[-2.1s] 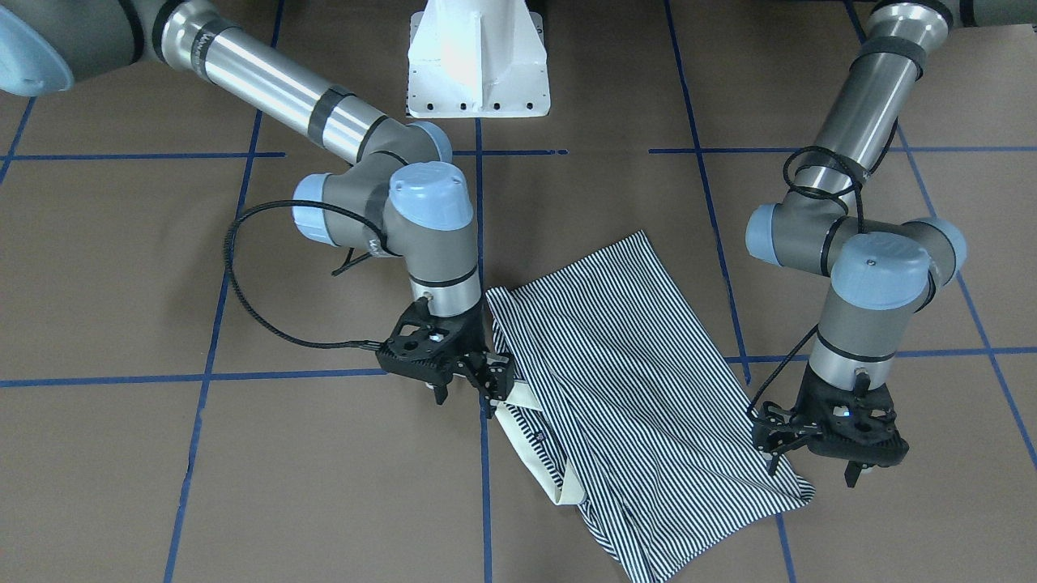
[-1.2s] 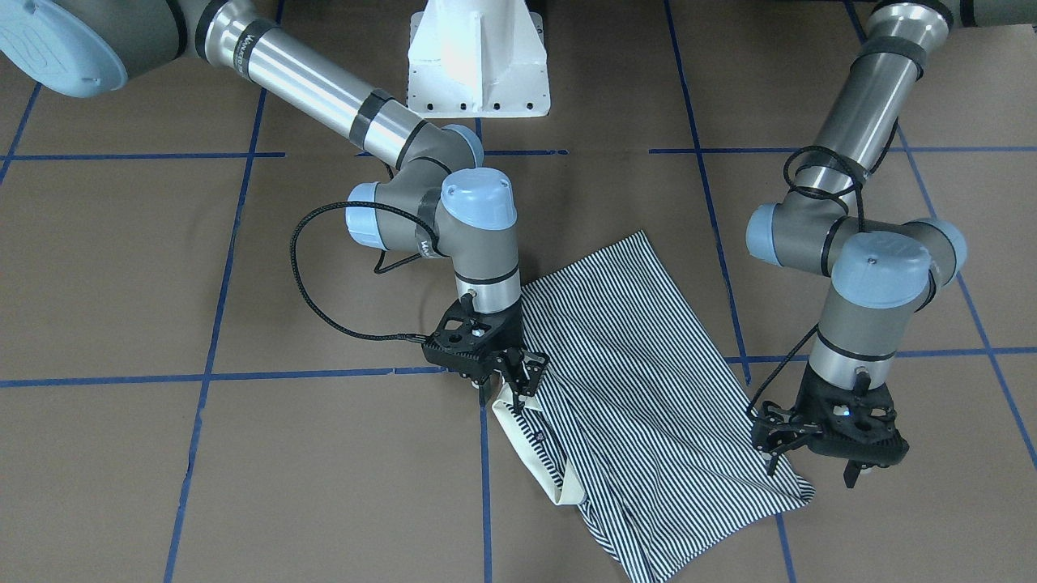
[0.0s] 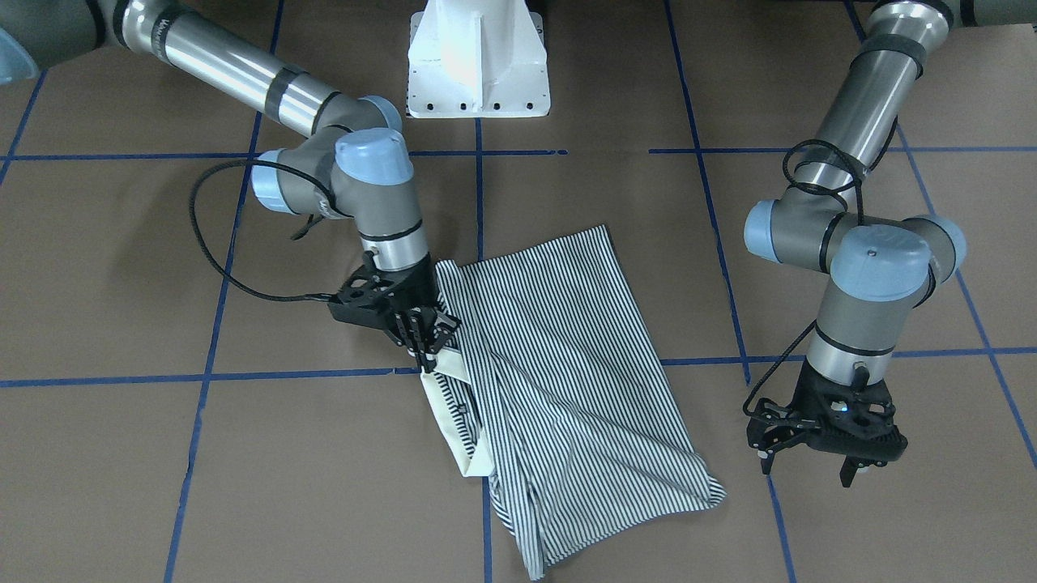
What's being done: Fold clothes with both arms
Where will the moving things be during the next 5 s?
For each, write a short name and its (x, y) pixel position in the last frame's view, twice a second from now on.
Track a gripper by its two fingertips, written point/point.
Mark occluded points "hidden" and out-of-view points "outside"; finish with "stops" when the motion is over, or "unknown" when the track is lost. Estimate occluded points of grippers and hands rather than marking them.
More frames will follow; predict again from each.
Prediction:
striped shirt with white collar: (565, 398) (534, 382) (503, 366) (488, 358) stops
robot's left gripper: (841, 483)/(767, 470) (837, 482)/(764, 469) (835, 482)/(761, 469) (833, 482)/(760, 469) (830, 481)/(757, 468) (826, 480)/(753, 466) (825, 479)/(751, 466) (824, 479)/(750, 465) (822, 478)/(748, 464) (815, 473)/(743, 458) (813, 473)/(741, 458)
robot's right gripper: (433, 371)/(430, 371) (374, 315)/(371, 315) (371, 302)/(364, 301) (402, 257)/(353, 252) (438, 210)/(381, 210) (435, 208)/(389, 214) (421, 215)/(406, 218) (424, 213)/(409, 217) (423, 214)/(408, 217) (416, 217)/(416, 217) (406, 217)/(406, 217)

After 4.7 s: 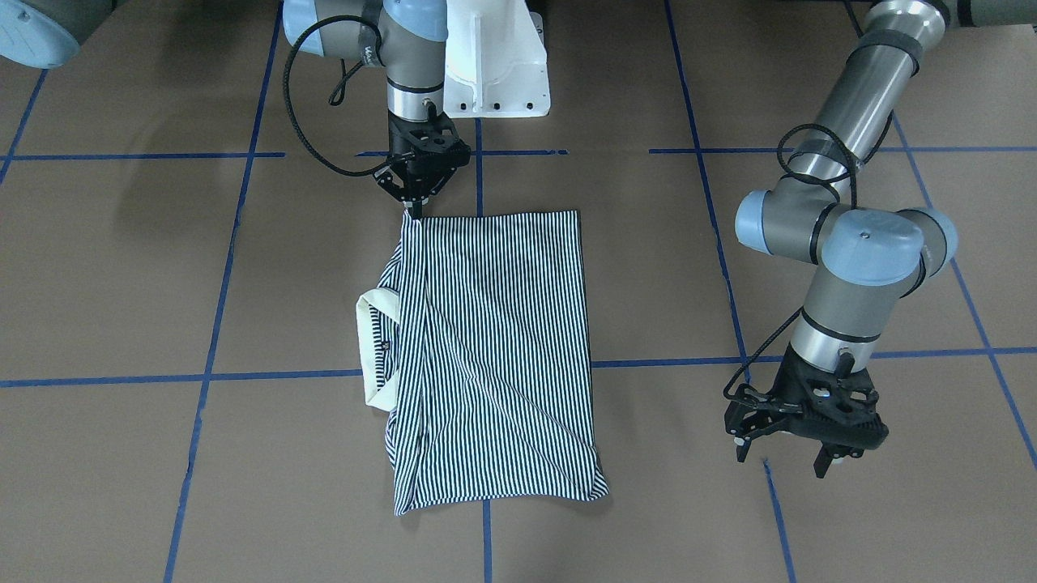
robot's right gripper: (416, 217)/(416, 217) (393, 215)/(393, 215) (364, 211)/(364, 211) (382, 201)/(352, 205) (410, 226)/(354, 233) (412, 248)/(357, 253) (403, 255)/(349, 262) (367, 278)/(310, 286) (337, 292)/(278, 301) (407, 269)/(349, 277) (415, 255)/(370, 261)

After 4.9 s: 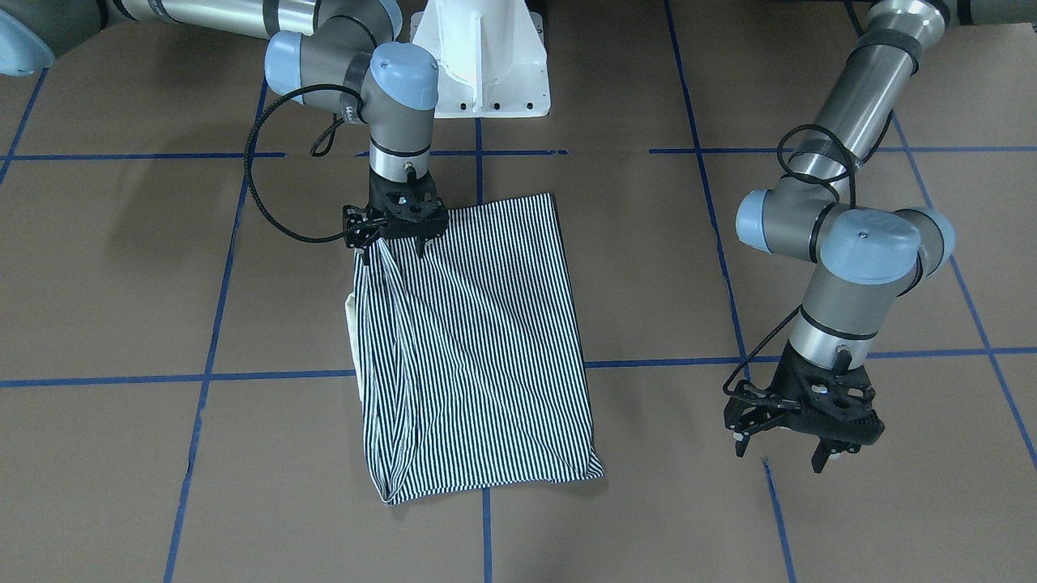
robot's left gripper: (812, 468)/(741, 453) (811, 468)/(740, 453) (812, 468)/(741, 453) (811, 467)/(741, 452) (811, 467)/(740, 452) (765, 436)/(699, 422) (654, 314)/(601, 302) (594, 216)/(553, 210) (562, 200)/(543, 202) (555, 202)/(535, 204) (549, 202)/(531, 204)
robot's right gripper: (418, 254)/(368, 261) (393, 259)/(390, 259) (392, 259)/(391, 260) (367, 258)/(365, 258) (377, 253)/(346, 257) (407, 231)/(347, 240) (412, 205)/(356, 213) (397, 214)/(346, 217) stops

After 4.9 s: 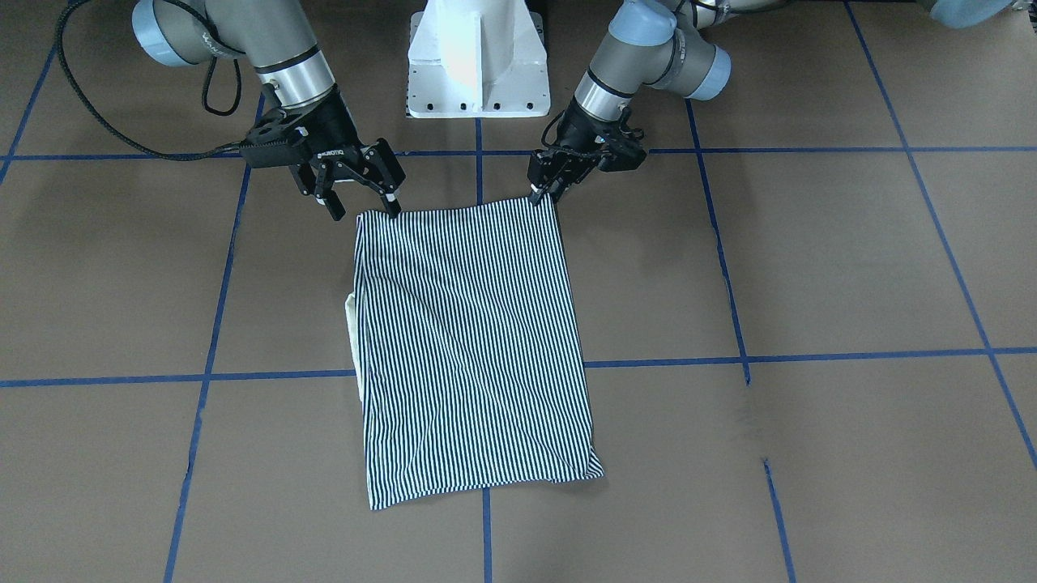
robot's right gripper: (395, 216)/(344, 219) (393, 217)/(342, 219) (405, 212)/(357, 212) (414, 207)/(380, 196) (406, 219)/(378, 203) (411, 230)/(383, 214) (411, 234)/(382, 217) (413, 238)/(385, 221) (411, 238)/(383, 222) (407, 237)/(384, 223) (398, 231)/(396, 230)

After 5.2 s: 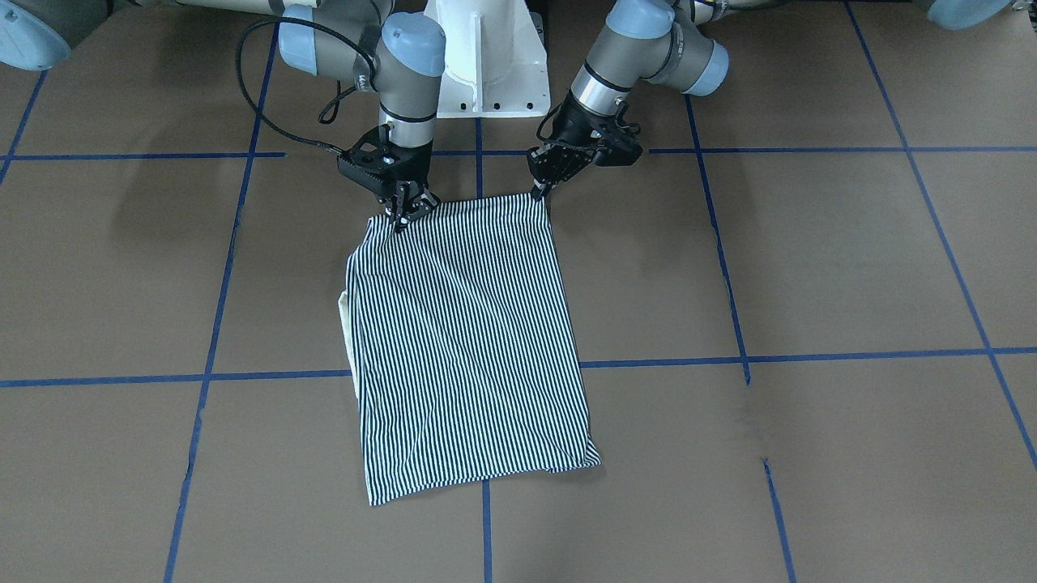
striped shirt with white collar: (465, 345) (467, 296) (469, 248) (472, 262) (475, 288) (476, 293) stops
robot's left gripper: (535, 199)/(534, 199) (531, 153)/(530, 153) (540, 85)/(539, 85) (539, 140)/(538, 140) (556, 214)/(555, 214) (571, 269)/(570, 269) (575, 298)/(574, 298) (582, 300)/(575, 301) (648, 309)/(600, 305) (664, 309)/(603, 302) (663, 309)/(603, 302)
robot's right gripper: (400, 229)/(398, 228) (408, 198)/(405, 197) (400, 133)/(397, 132) (410, 180)/(407, 179) (423, 257)/(421, 256) (427, 303)/(424, 302) (424, 311)/(421, 310) (447, 313)/(417, 305) (484, 290)/(426, 282) (483, 288)/(427, 284) (449, 334)/(391, 328)

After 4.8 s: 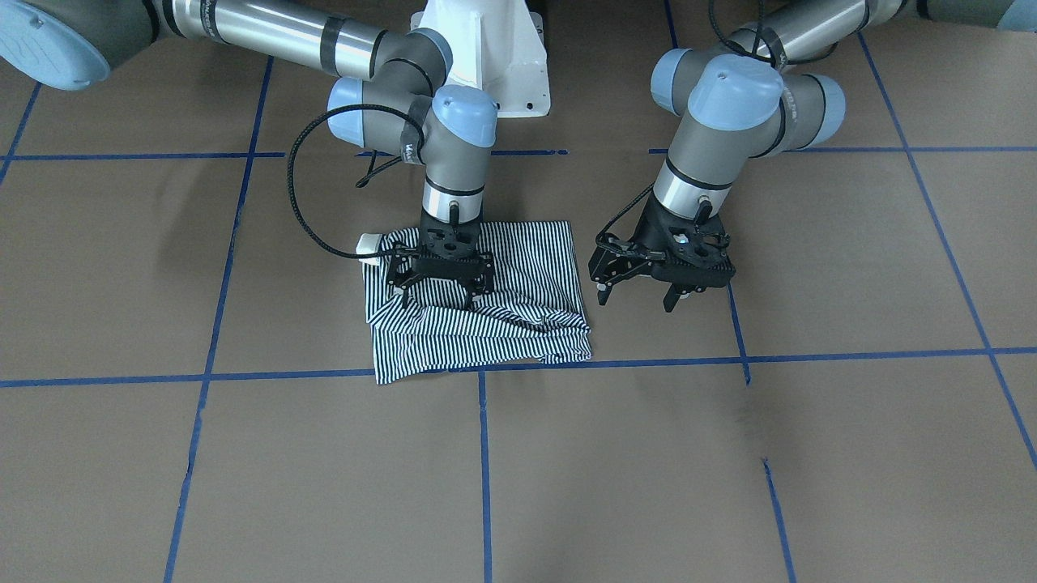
robot's right gripper: (464, 312)/(408, 307) (404, 385)/(342, 378) (384, 418)/(317, 417) (447, 365)/(384, 362) (440, 349)/(408, 347) (431, 336)/(412, 335) (426, 333)/(406, 332) (422, 326)/(405, 326) (423, 319)/(409, 320) (411, 327)/(411, 327) (398, 340)/(398, 340)

